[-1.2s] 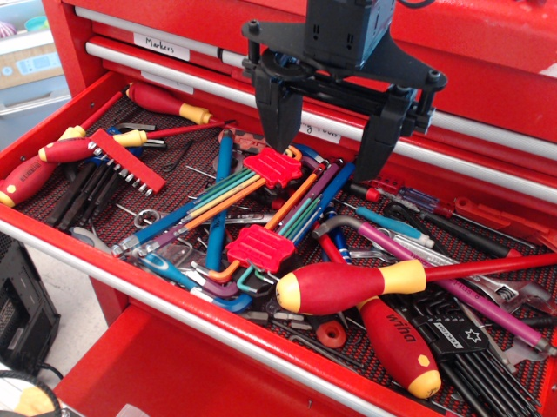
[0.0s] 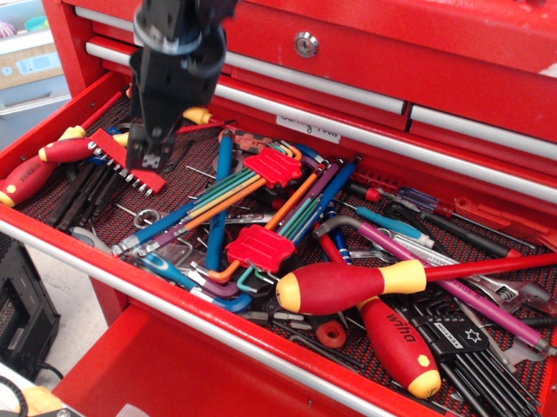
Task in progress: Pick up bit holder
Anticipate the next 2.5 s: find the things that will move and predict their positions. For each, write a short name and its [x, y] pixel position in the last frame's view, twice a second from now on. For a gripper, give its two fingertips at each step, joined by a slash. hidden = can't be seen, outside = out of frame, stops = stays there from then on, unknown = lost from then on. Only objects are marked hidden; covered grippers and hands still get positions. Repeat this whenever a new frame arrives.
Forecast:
black robot gripper: [144, 171]/[167, 136] [137, 183]/[159, 146] [131, 194]/[151, 154] [126, 202]/[147, 161] [133, 197]/[147, 164] [131, 187]/[141, 163]

